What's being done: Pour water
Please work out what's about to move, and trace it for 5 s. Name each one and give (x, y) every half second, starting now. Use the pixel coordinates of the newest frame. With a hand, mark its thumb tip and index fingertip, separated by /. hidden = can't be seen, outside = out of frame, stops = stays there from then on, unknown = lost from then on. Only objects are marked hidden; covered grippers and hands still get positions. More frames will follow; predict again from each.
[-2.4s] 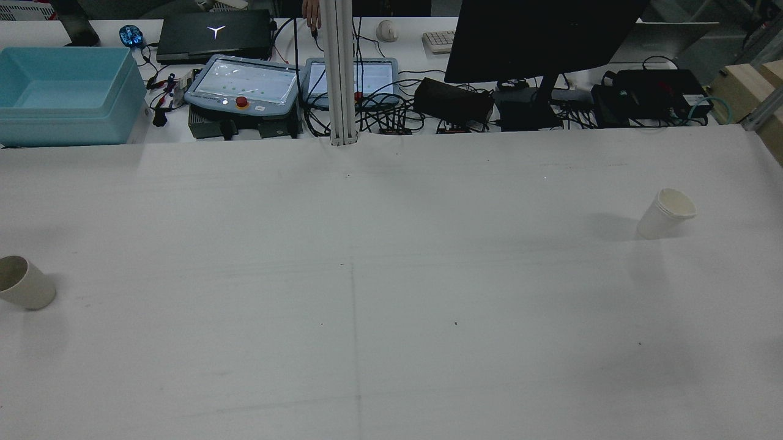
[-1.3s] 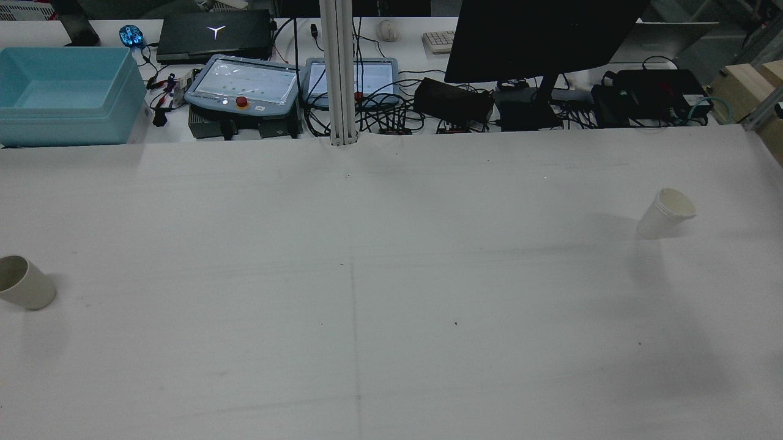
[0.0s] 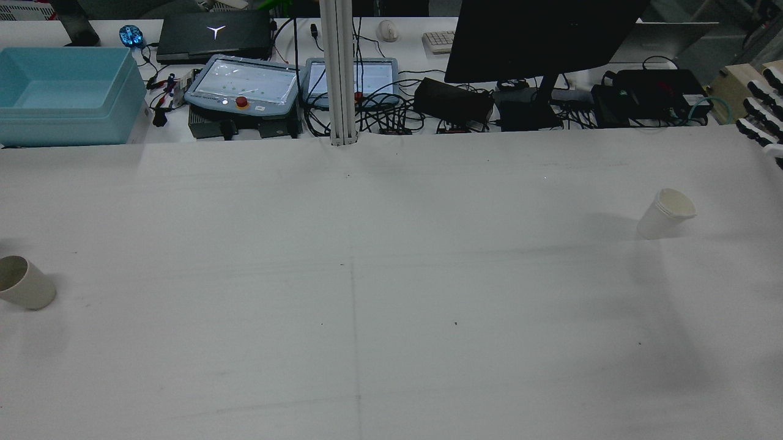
beige paper cup: (24, 282) (24, 282) (24, 282) (24, 282) (24, 282) (23, 282) (23, 278) (22, 272) (29, 258) (31, 250) (27, 250)
left robot hand: outside outside outside (9, 322)/(49, 224) (9, 325)/(41, 250) (11, 326)/(36, 264) (22, 315)/(33, 260) (32, 295)/(32, 252) (40, 281)/(42, 237) (44, 272)/(45, 228) (39, 272)/(40, 228)
right robot hand: (765, 149)/(763, 70) (767, 150)/(765, 70) (769, 150)/(766, 70) (771, 150)/(767, 70) (779, 156)/(773, 74) (782, 159)/(779, 77) (782, 166)/(781, 83) (782, 189)/(782, 105) outside (733, 229)/(732, 165) (713, 230)/(712, 168)

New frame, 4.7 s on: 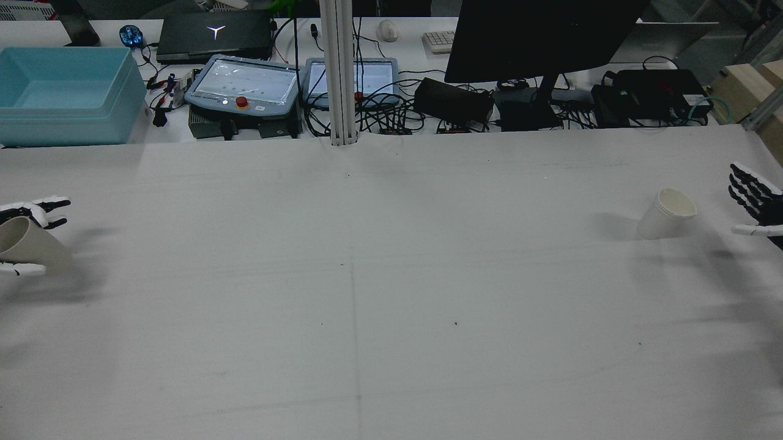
beige paper cup: (32, 247) (23, 252) (14, 258) (5, 265) (19, 261) (39, 253) (189, 248) (304, 236) (342, 231) (372, 228) (358, 219)
white paper cup: (666, 214) (665, 214) (664, 214) (672, 221) (715, 183) (764, 132) (766, 46) (688, 19) (576, 60) (462, 108) (473, 111)
left robot hand: (45, 269)/(47, 225) (35, 274)/(36, 230) (25, 280)/(25, 235) (13, 287)/(13, 241) (30, 284)/(31, 239) (55, 279)/(57, 233) (205, 277)/(213, 231) (318, 271)/(332, 224) (355, 267)/(370, 220) (384, 264)/(400, 216) (372, 255)/(388, 206)
right robot hand: (733, 229)/(732, 165) (700, 231)/(698, 171) (667, 234)/(664, 177) (656, 235)/(648, 187) (698, 196)/(682, 153) (748, 148)/(725, 105) (757, 58)/(736, 18) (671, 34)/(651, 0) (559, 85)/(539, 39) (447, 143)/(427, 82) (457, 150)/(431, 96)

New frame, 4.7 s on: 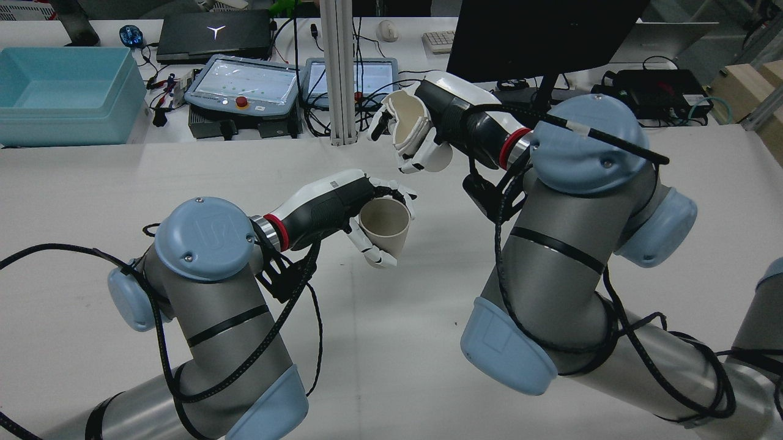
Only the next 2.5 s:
beige paper cup: (384, 226) (340, 213) (194, 216) (36, 208) (2, 220) (4, 225)
white paper cup: (415, 128) (514, 100) (667, 58) (728, 88) (714, 161) (702, 191)
left robot hand: (396, 263)/(412, 215) (356, 249)/(372, 199) (210, 246)/(222, 196) (42, 234)/(53, 184) (1, 241)/(2, 189) (12, 251)/(16, 206)
right robot hand: (401, 167)/(380, 100) (495, 139)/(466, 93) (635, 91)/(608, 41) (697, 111)/(678, 58) (691, 173)/(677, 137) (677, 202)/(672, 156)

